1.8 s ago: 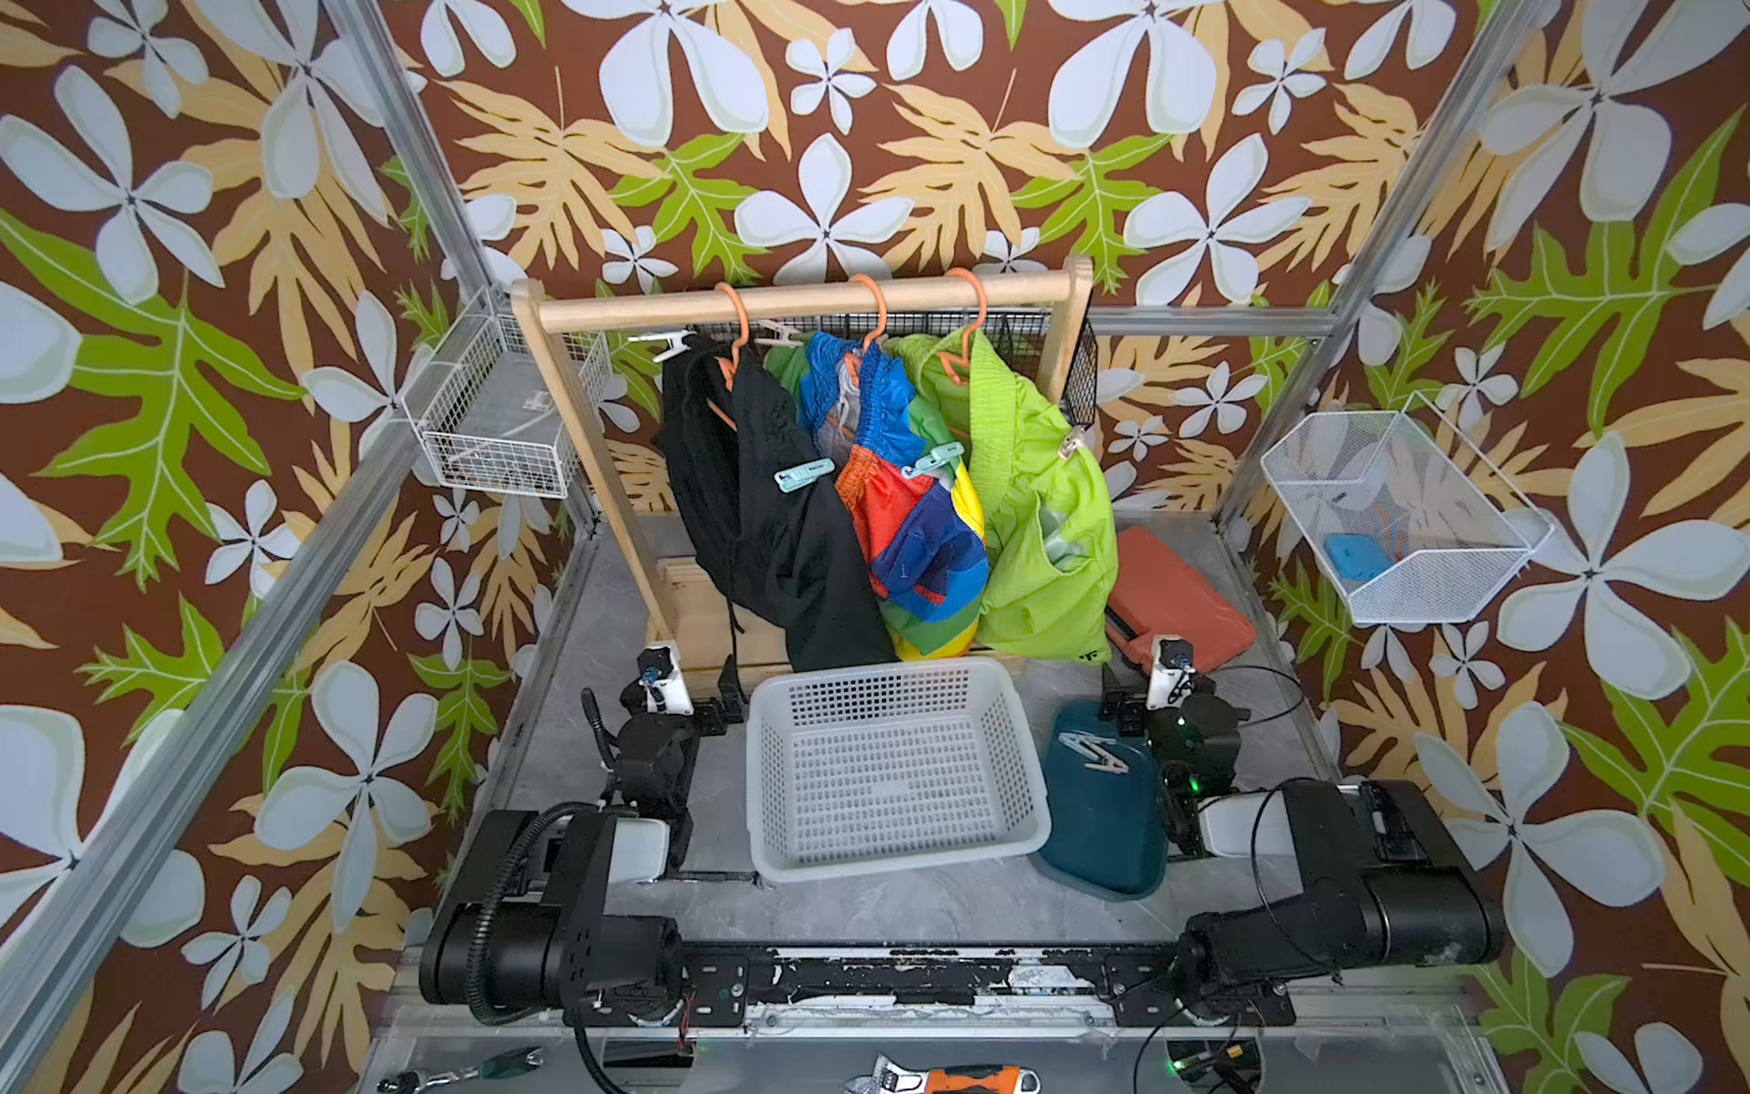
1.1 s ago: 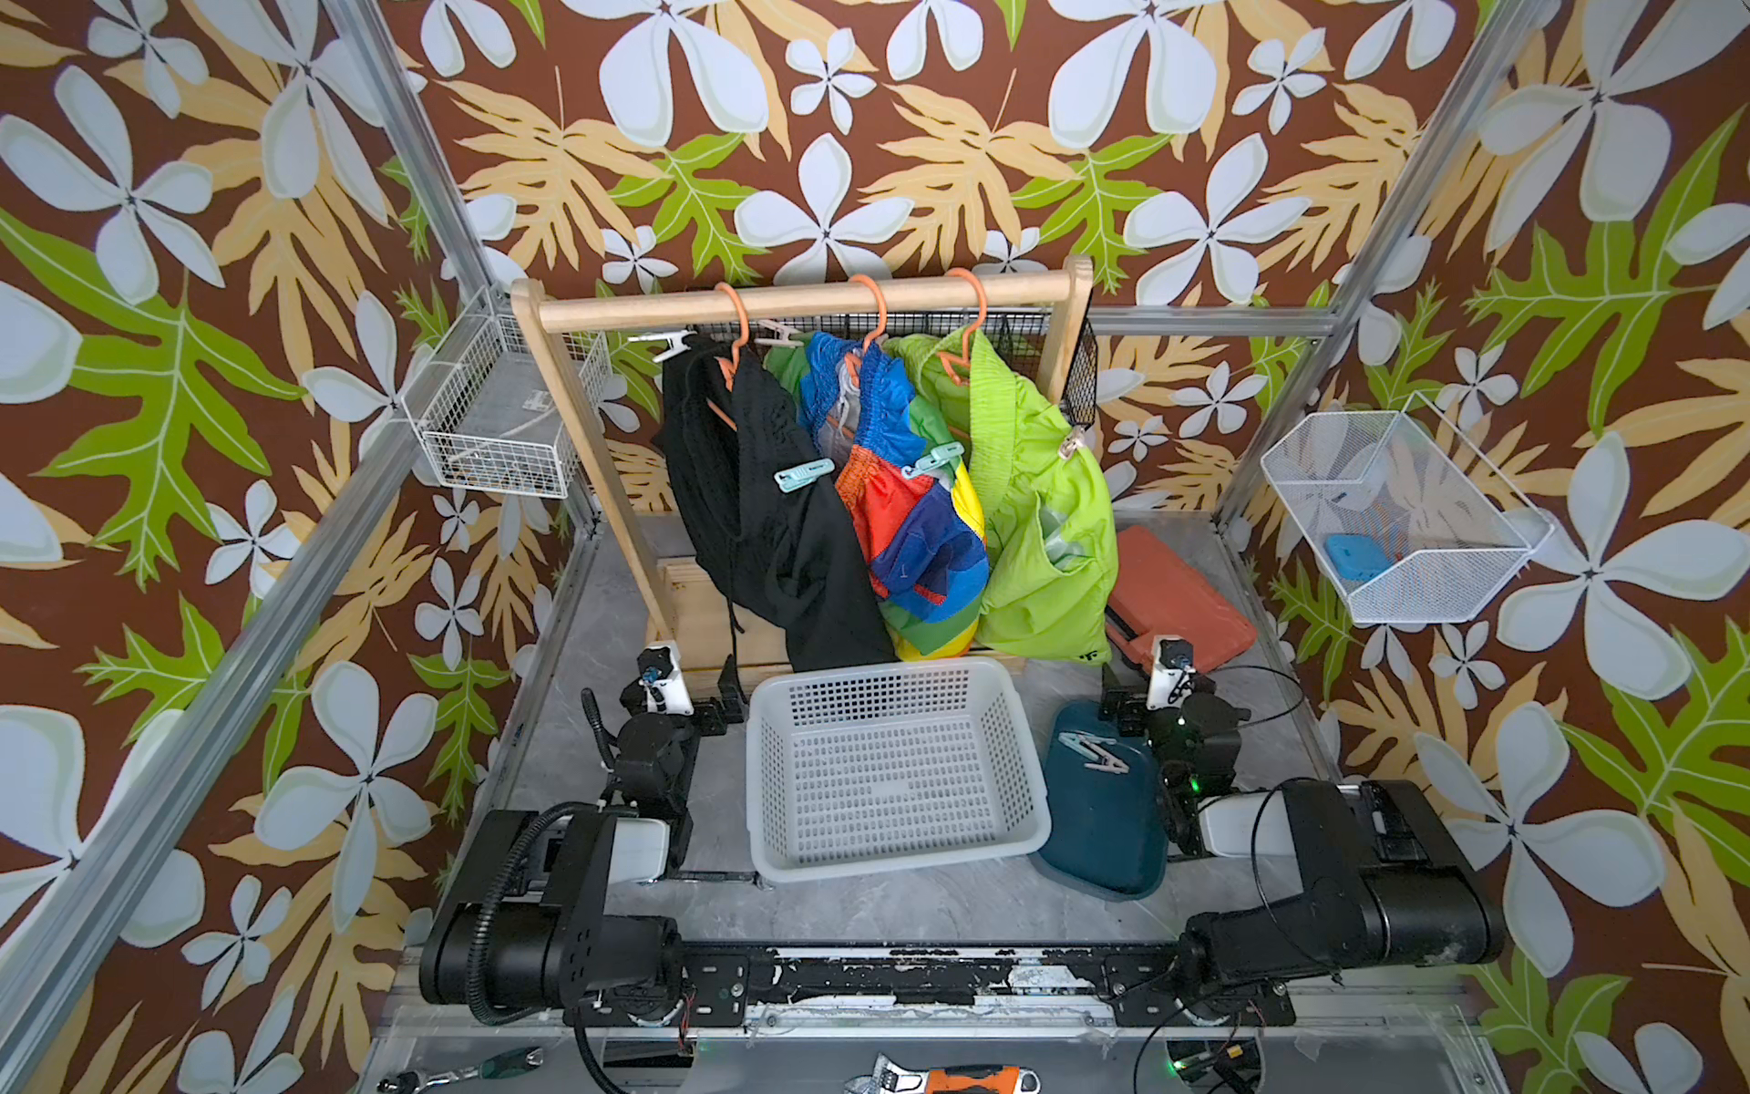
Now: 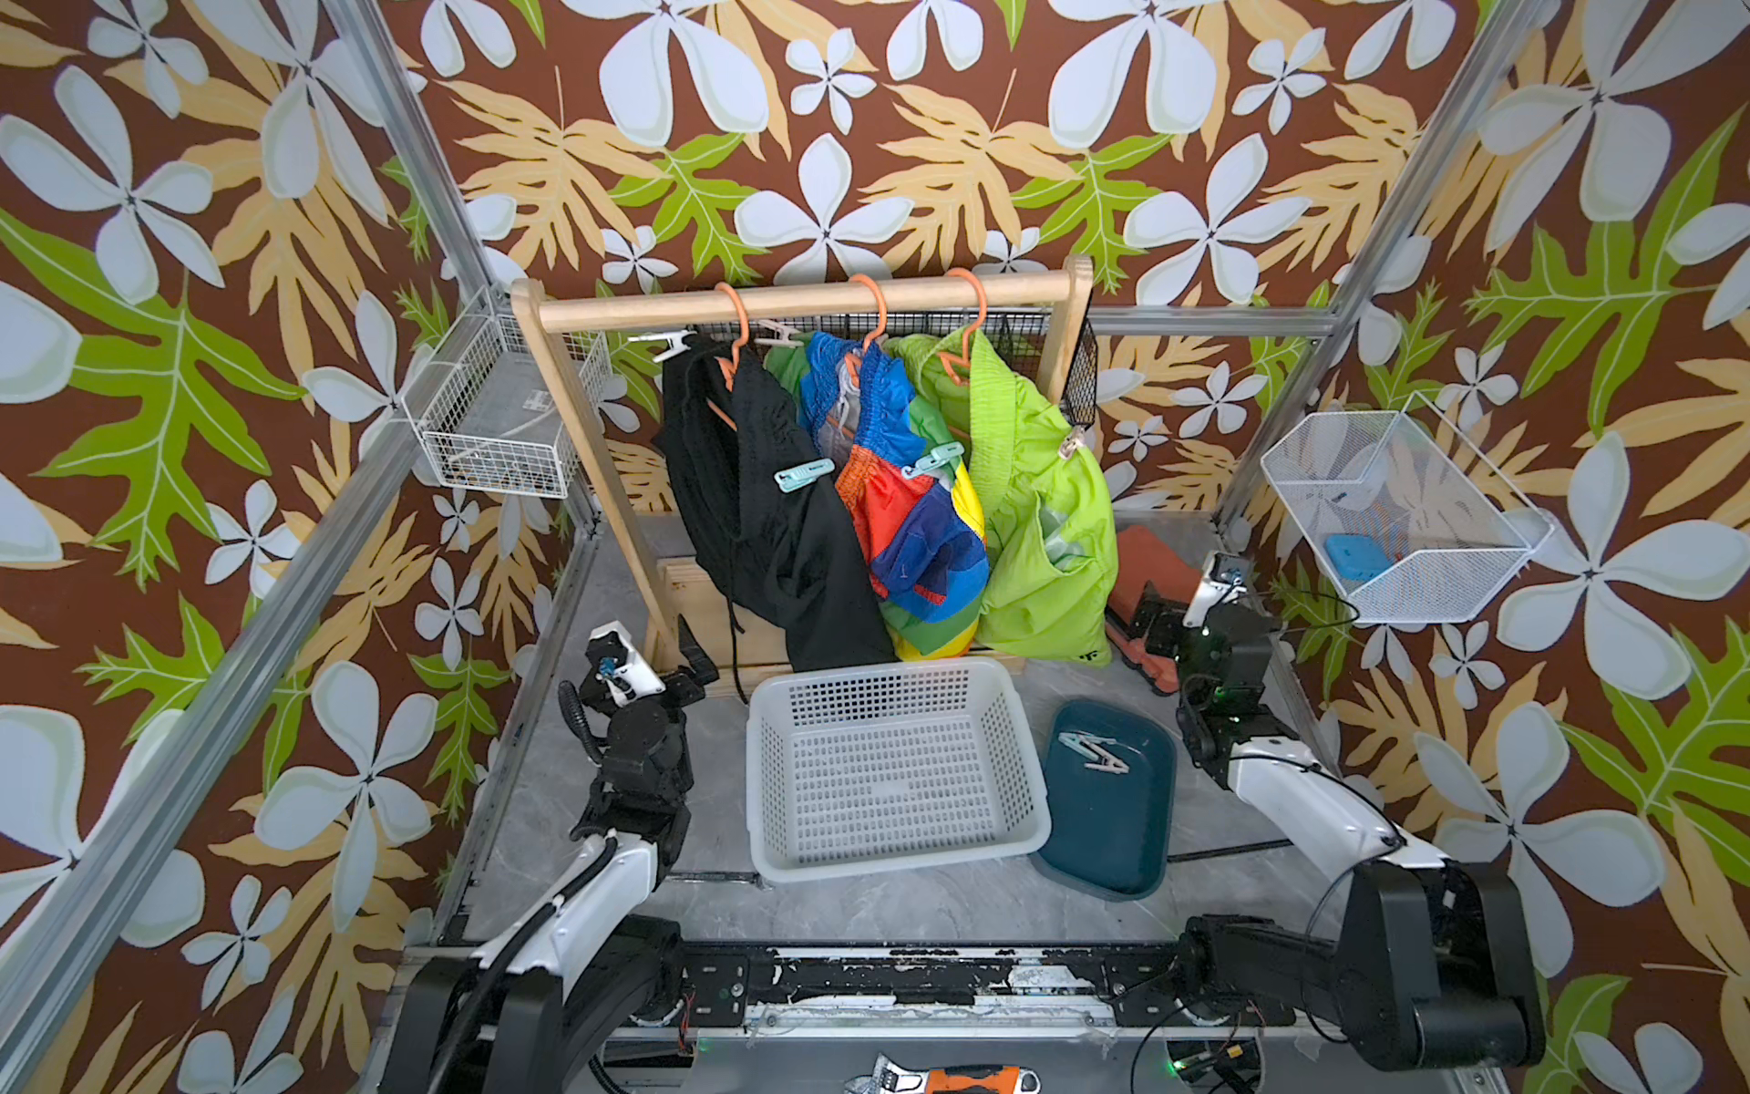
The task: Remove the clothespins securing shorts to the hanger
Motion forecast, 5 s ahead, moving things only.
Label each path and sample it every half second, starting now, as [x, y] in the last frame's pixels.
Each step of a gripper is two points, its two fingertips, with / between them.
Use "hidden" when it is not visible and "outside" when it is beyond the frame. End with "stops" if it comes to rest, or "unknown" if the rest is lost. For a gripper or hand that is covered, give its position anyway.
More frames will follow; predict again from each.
lime green shorts: [1023, 498] [1023, 498] [1023, 498] [1026, 496] [1039, 494] [1058, 493] [1080, 492] [1158, 554] [1189, 602] [954, 602] [938, 656]
orange plastic hanger: [976, 377] [976, 377] [976, 377] [978, 376] [989, 367] [1006, 353] [1029, 342] [1118, 392] [1137, 438] [919, 481] [901, 569]
pale pink clothespin: [1075, 443] [1075, 443] [1075, 443] [1075, 440] [1095, 414] [1128, 374] [1172, 339] [1320, 403] [1408, 465] [1107, 432] [1064, 509]
pink clothespin: hidden hidden hidden hidden hidden hidden [914, 347] [981, 393] [962, 438] [771, 514] [770, 612]
robot's left gripper: [610, 648]/[682, 620] [647, 600]/[729, 574] [688, 605]/[773, 604] [690, 612]/[776, 616] [689, 612]/[775, 616] [694, 608]/[780, 612] [701, 605]/[785, 611] [701, 582]/[786, 584] [656, 575]/[739, 560] [628, 581]/[713, 564] [567, 588]/[662, 566]
robot's right gripper: [1152, 586]/[1225, 601] [1134, 509]/[1222, 512] [1079, 460]/[1156, 434] [1058, 464]/[1100, 446] [1082, 464]/[1087, 462] [1118, 402]/[1122, 400] [1175, 379]/[1181, 377] [1308, 441]/[1312, 440] [1393, 501]/[1396, 499] [1119, 471]/[1121, 469] [989, 530]/[990, 529]

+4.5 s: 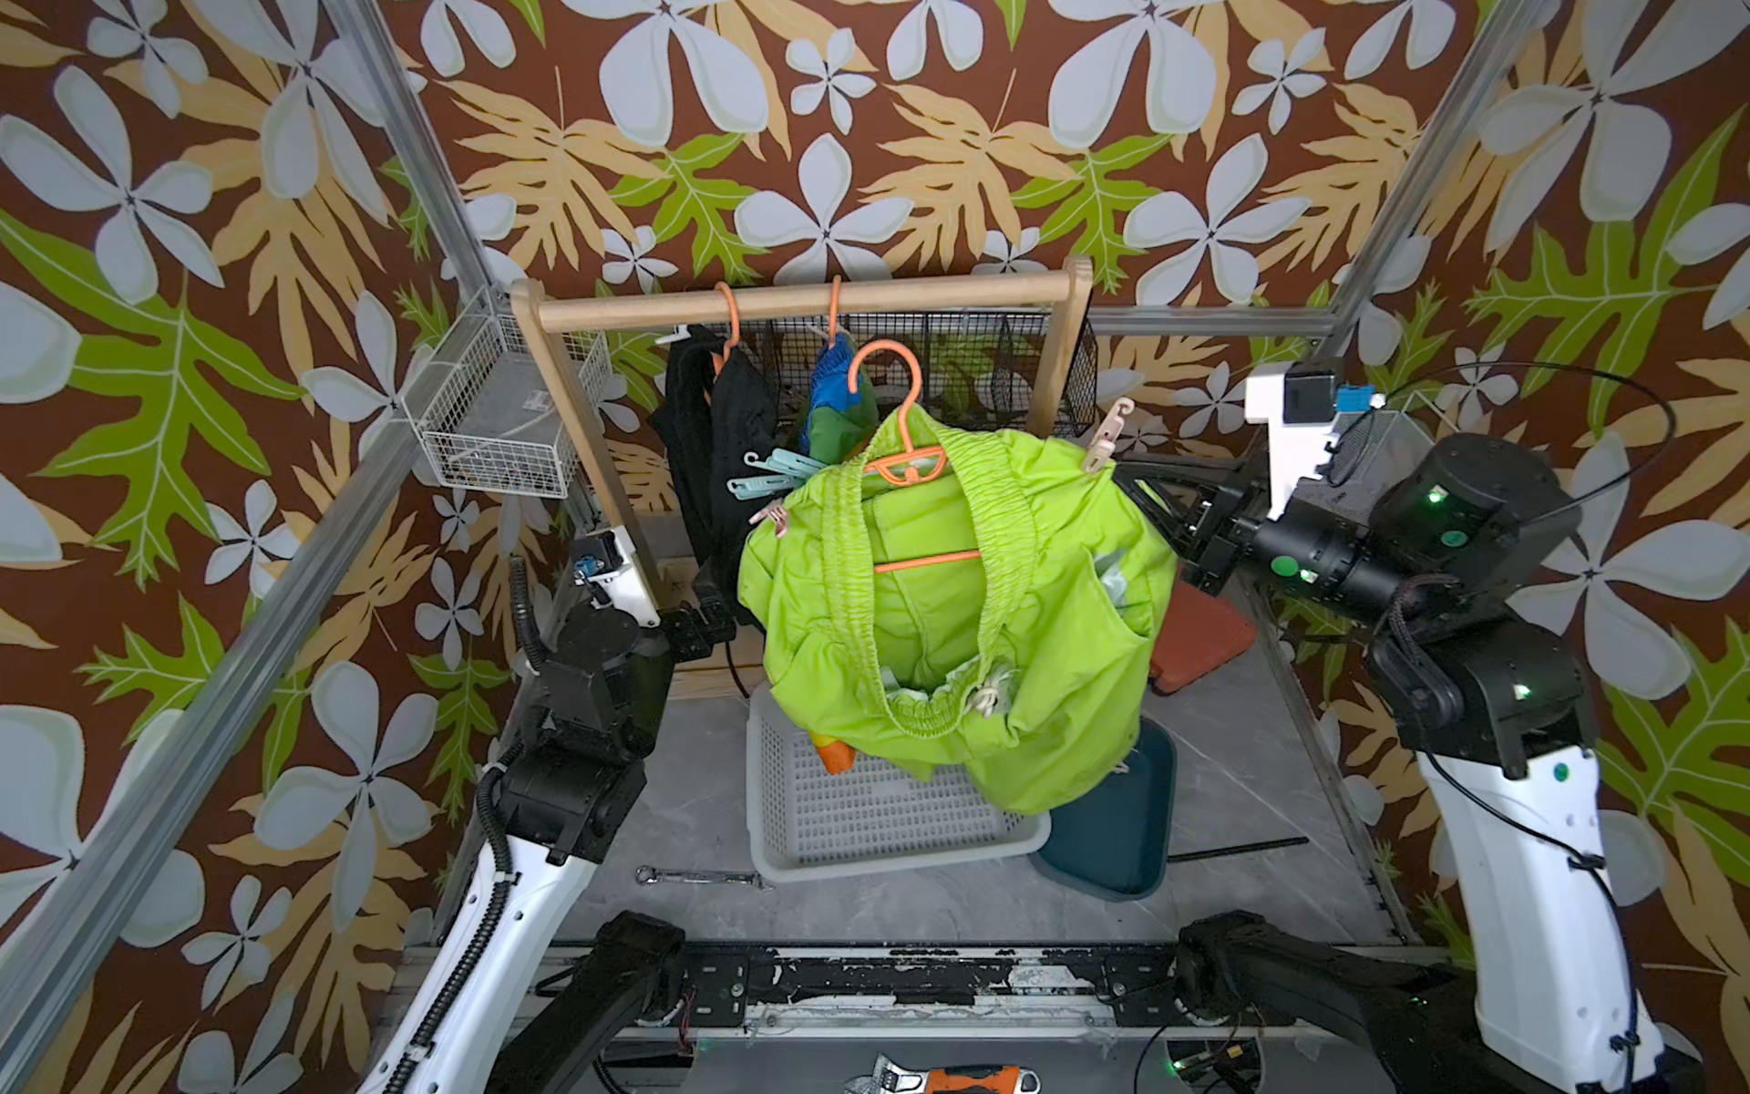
lime green shorts: [954, 602] [938, 656] [921, 711] [912, 758] [923, 763] [924, 763] [924, 763] [924, 763] [924, 763] [944, 748] [956, 745]
orange plastic hanger: [919, 481] [901, 569] [884, 657] [878, 728] [899, 724] [902, 722] [902, 722] [902, 722] [901, 722] [909, 714] [919, 712]
pale pink clothespin: [1107, 432] [1064, 509] [1022, 586] [993, 652] [1007, 657] [1009, 656] [1009, 656] [1009, 656] [1006, 656] [1003, 632] [1011, 626]
pink clothespin: [771, 514] [770, 612] [769, 710] [780, 783] [809, 769] [812, 766] [812, 766] [812, 766] [812, 766] hidden hidden
robot's left gripper: [628, 581]/[713, 564] [567, 588]/[662, 566] [620, 563]/[713, 569] [737, 561]/[805, 581] [751, 591]/[816, 614] [743, 601]/[810, 619] [737, 616]/[804, 632] [735, 618]/[804, 635] [738, 616]/[806, 634] [735, 602]/[805, 621] [742, 589]/[810, 608]
robot's right gripper: [1119, 471]/[1121, 469] [989, 530]/[990, 529] [983, 611]/[984, 611] [1014, 626]/[1015, 625] [975, 563]/[1013, 525] [988, 562]/[990, 559] [1040, 555]/[1057, 551] [1027, 650]/[1063, 652] [1022, 671]/[1030, 671] [1027, 633]/[1028, 633] [1029, 592]/[1030, 591]

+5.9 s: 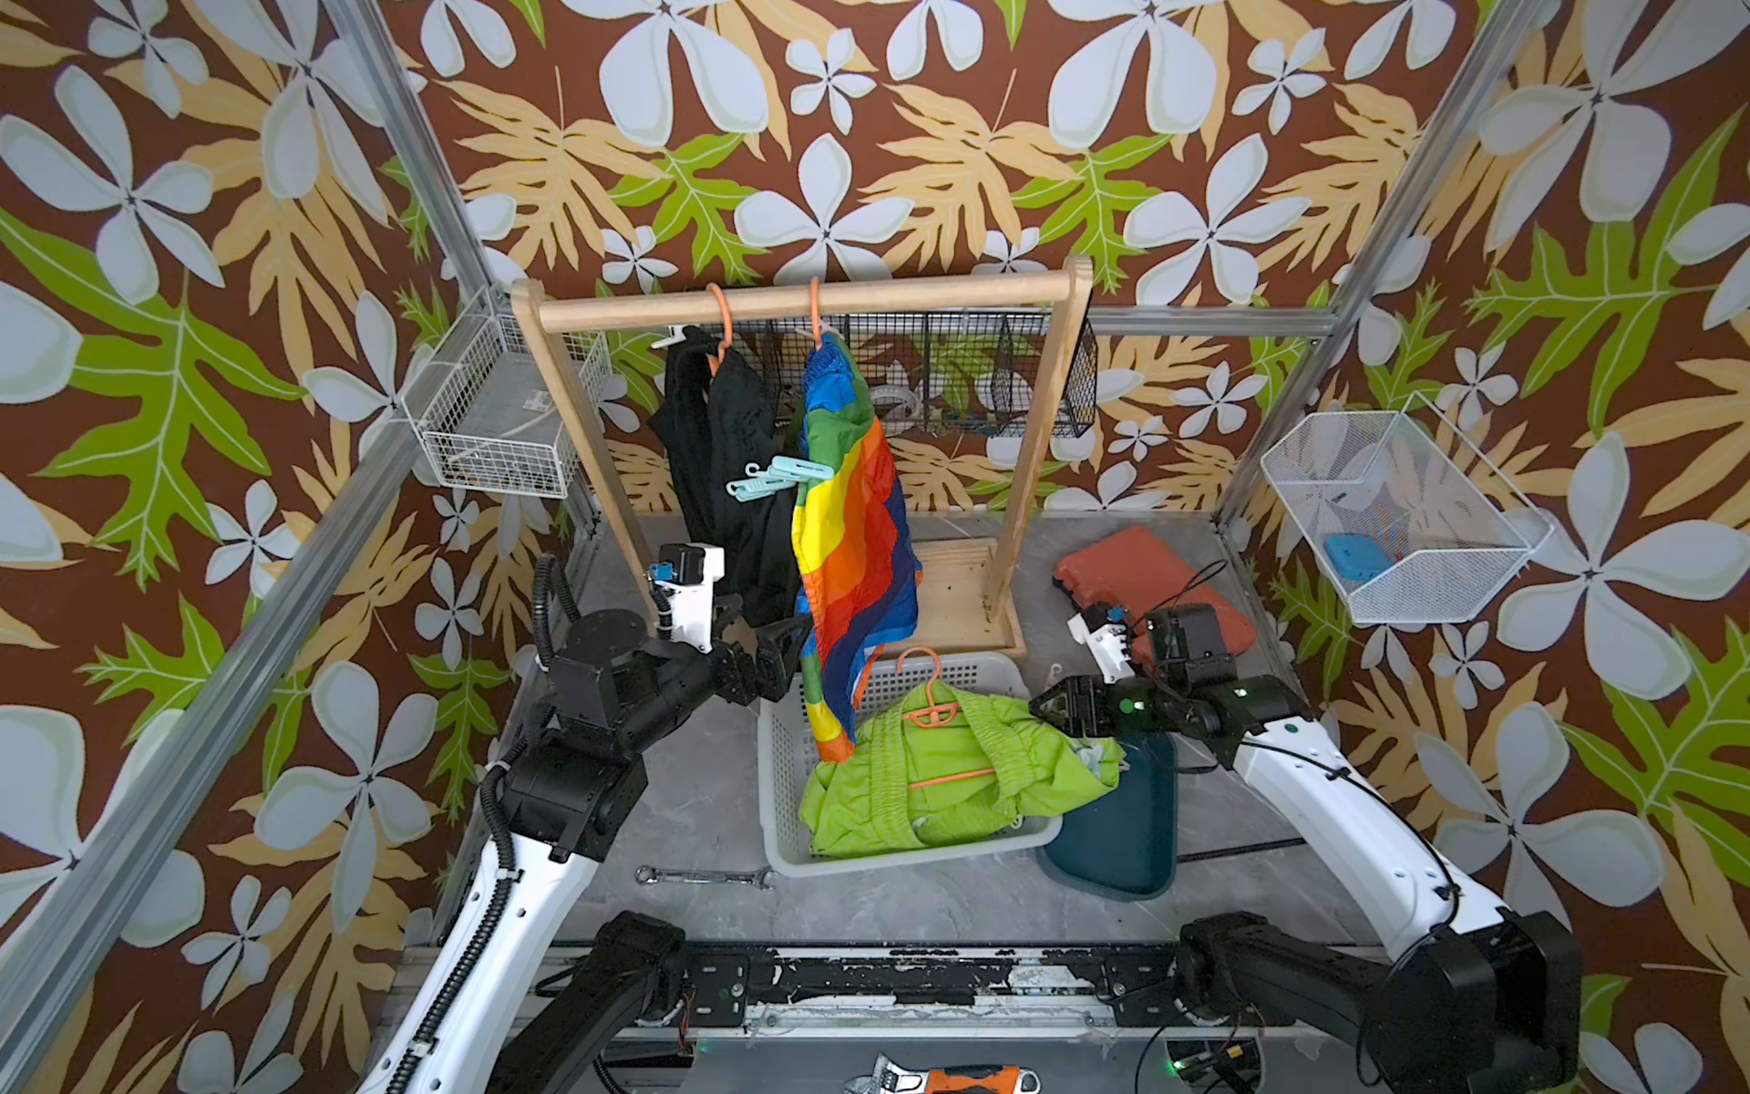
lime green shorts: [946, 769] [944, 770] [941, 759] [952, 727] [979, 692] [1034, 744] [1029, 730] [1029, 722] [1034, 722] stops
orange plastic hanger: [935, 733] [933, 734] [923, 718] [919, 672] [932, 624] [979, 717] [976, 704] stops
pale pink clothespin: [1053, 681] [1046, 686] [1040, 673] [1048, 626] [1083, 591] [1055, 635] [1045, 609] [1041, 595] stops
robot's left gripper: [742, 600]/[810, 621] [739, 605]/[807, 628] [738, 606]/[807, 629] [741, 585]/[810, 608] [744, 524]/[814, 559] [797, 560]/[852, 597] [862, 618]/[912, 669] [886, 654]/[933, 693] [919, 649]/[957, 689] [940, 651]/[976, 689] [968, 656]/[994, 692]
robot's right gripper: [1032, 708]/[1059, 706] [1048, 707]/[1083, 710] [1040, 726]/[1042, 726] [1064, 645]/[1065, 644] [1105, 617]/[1107, 615] [1109, 618]/[1110, 617] [1093, 587]/[1094, 586] [1097, 566]/[1098, 565] [1102, 565]/[1103, 564] stops

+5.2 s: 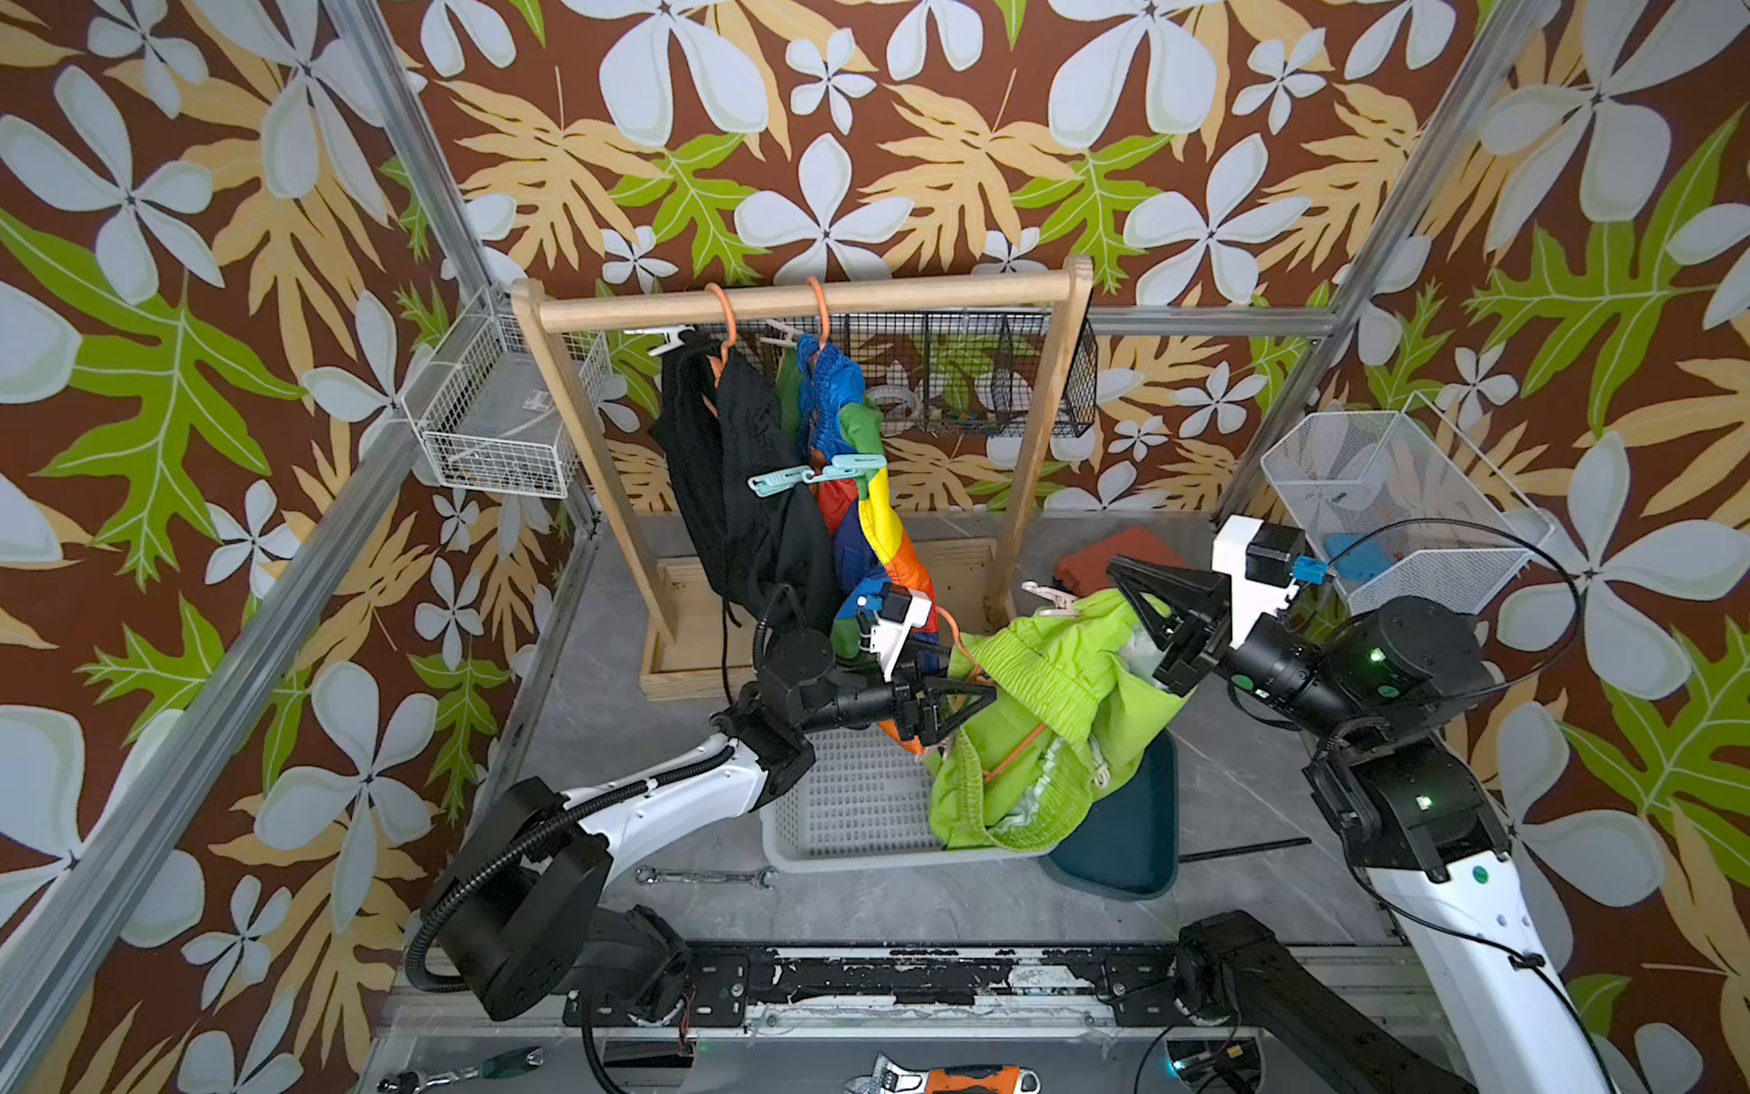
lime green shorts: [1047, 722] [1053, 721] [1047, 715] [1001, 703] [959, 713] [955, 700] stops
orange plastic hanger: [990, 703] [994, 709] [989, 697] [943, 646] [897, 654] [893, 632] [872, 632] stops
pale pink clothespin: [1050, 596] [1047, 597] [1056, 606] [1080, 645] [1025, 676] [1022, 634] [1003, 632] [1003, 632] hidden hidden hidden
robot's left gripper: [972, 660]/[994, 694] [984, 676]/[993, 691] [971, 678]/[973, 680] [905, 613]/[909, 616] [875, 612]/[880, 615] [874, 581]/[878, 584] [844, 581]/[847, 583] stops
robot's right gripper: [1111, 566]/[1112, 565] [1113, 554]/[1114, 553] [1112, 550]/[1113, 549] [1063, 593]/[1088, 567] [1100, 614]/[1148, 576] [1072, 619]/[1120, 581] [984, 655]/[1016, 600] [997, 655]/[1025, 601] [978, 669]/[999, 614] [976, 651]/[990, 618] [981, 640]/[988, 623]

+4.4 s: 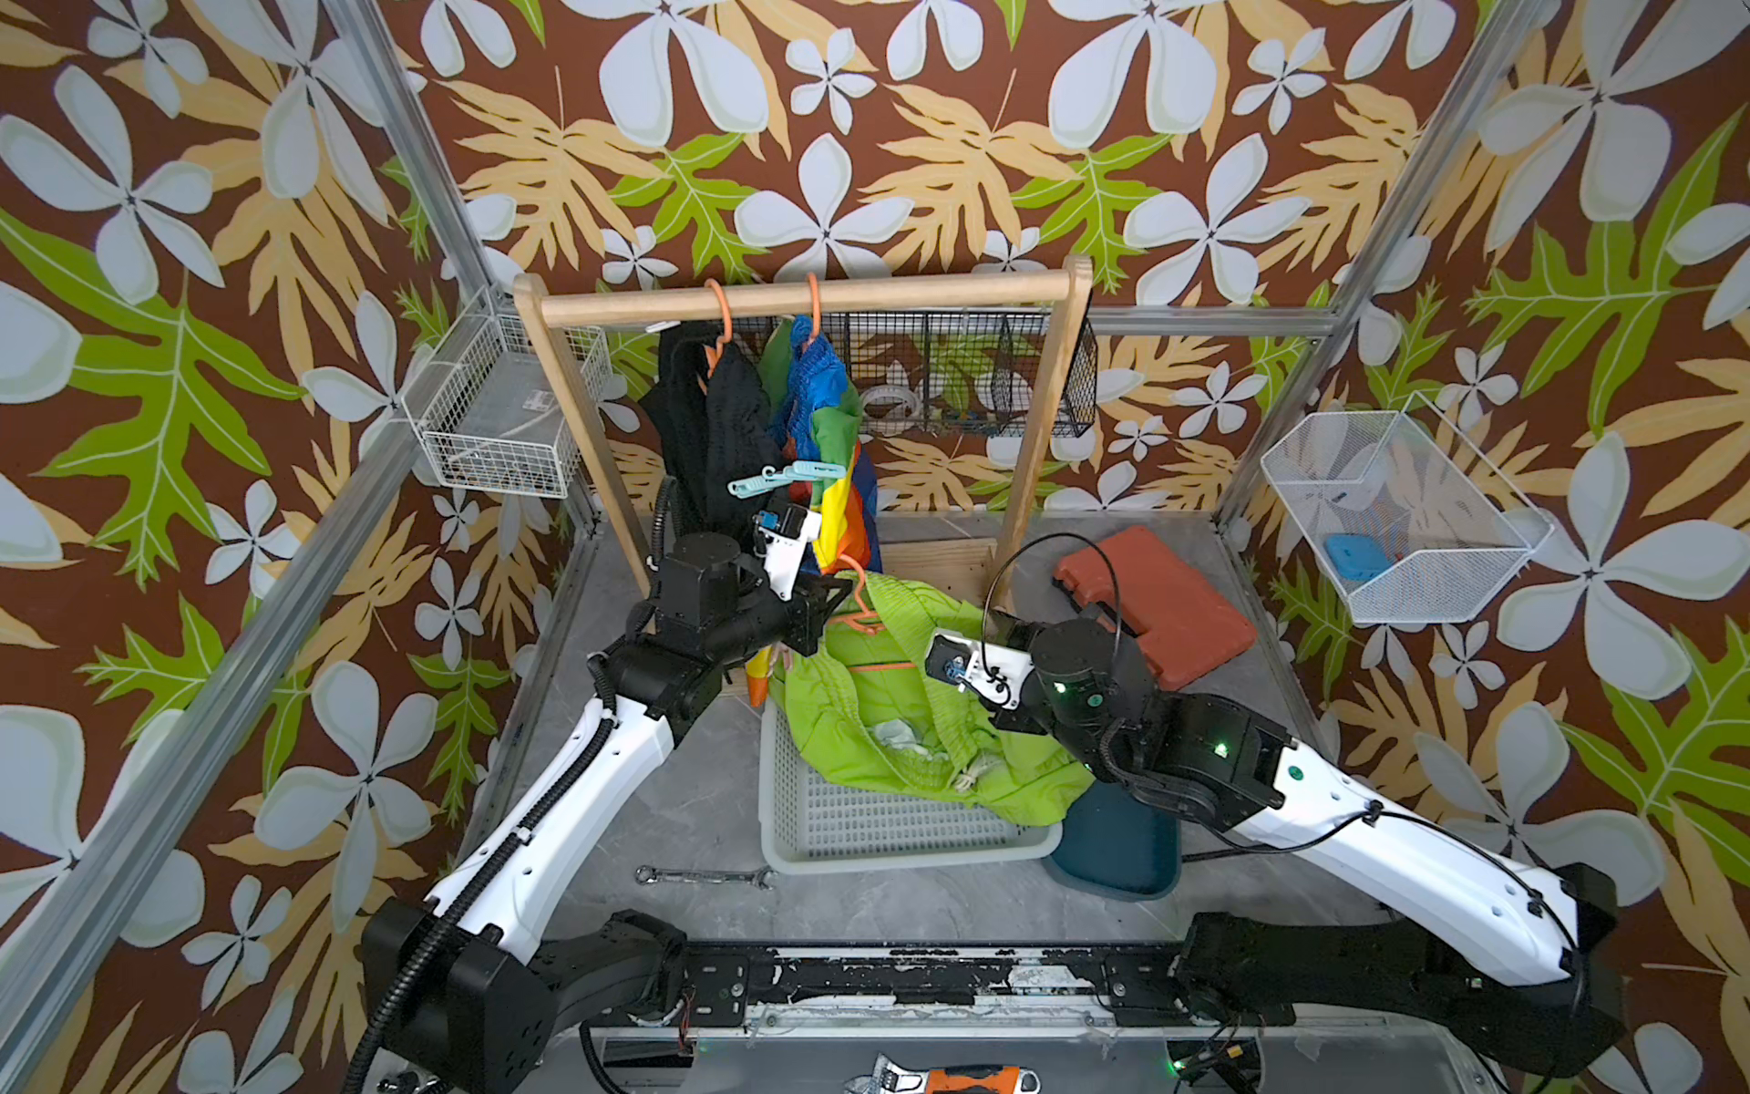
robot's right gripper: [980, 651]/[995, 617] [979, 643]/[987, 623] [986, 628]/[989, 621] [979, 617]/[981, 613] [1090, 573]/[1094, 569] [1153, 656]/[1159, 656] [1127, 730]/[1135, 732] [1137, 697]/[1176, 708] [1080, 588]/[1124, 571] [942, 599]/[970, 555] [916, 629]/[937, 585]

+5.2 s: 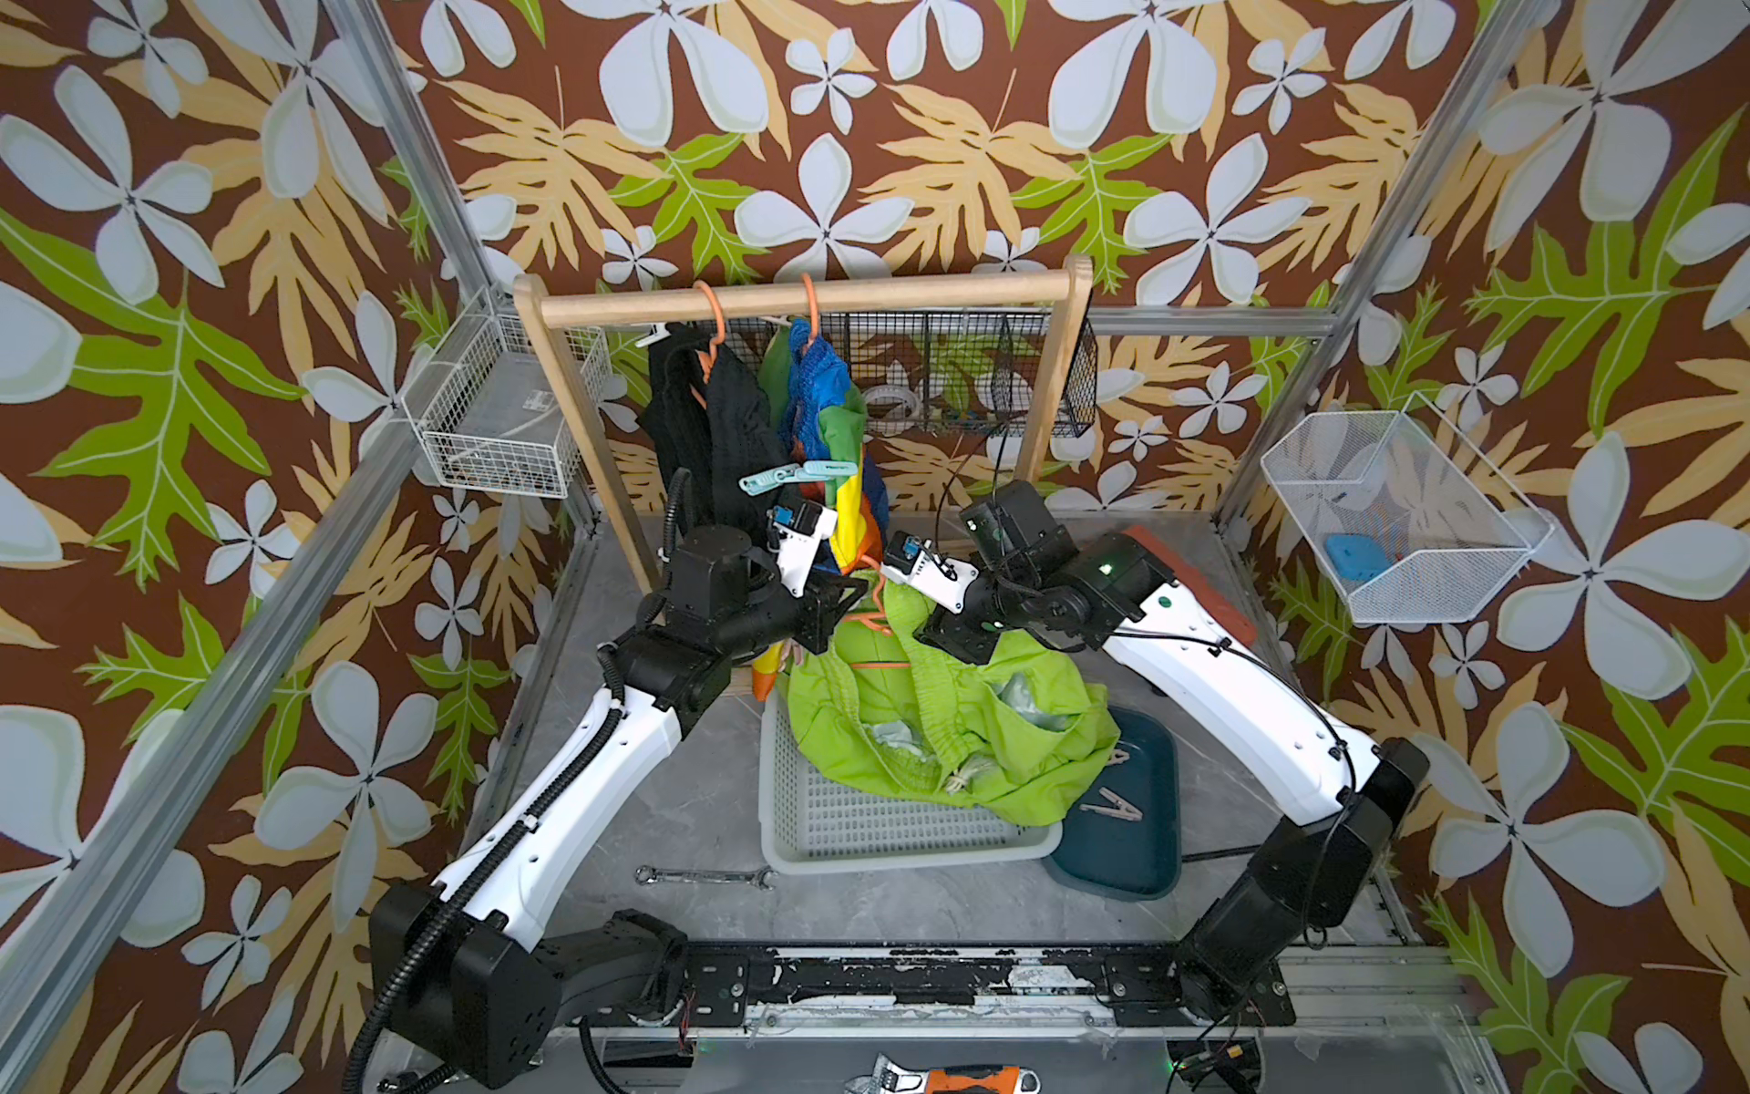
orange plastic hanger: [880, 632] [898, 643] [915, 654] [946, 651] [944, 642] [936, 621] [927, 596] stops
pink clothespin: hidden hidden [809, 643] [831, 618] [818, 609] stops
robot's left gripper: [862, 583]/[866, 585] [830, 563]/[865, 580] [784, 548]/[845, 569] [761, 556]/[820, 583] [774, 593]/[826, 628] [809, 618]/[817, 627] stops
robot's right gripper: [920, 638]/[935, 604] [936, 644]/[938, 640] [958, 676]/[960, 672] [999, 665]/[1001, 661] [997, 649]/[999, 645] [978, 633]/[980, 629] [969, 613]/[1004, 562] [918, 665]/[946, 602] [856, 620]/[878, 560] [829, 643]/[835, 582] [822, 622]/[826, 578]

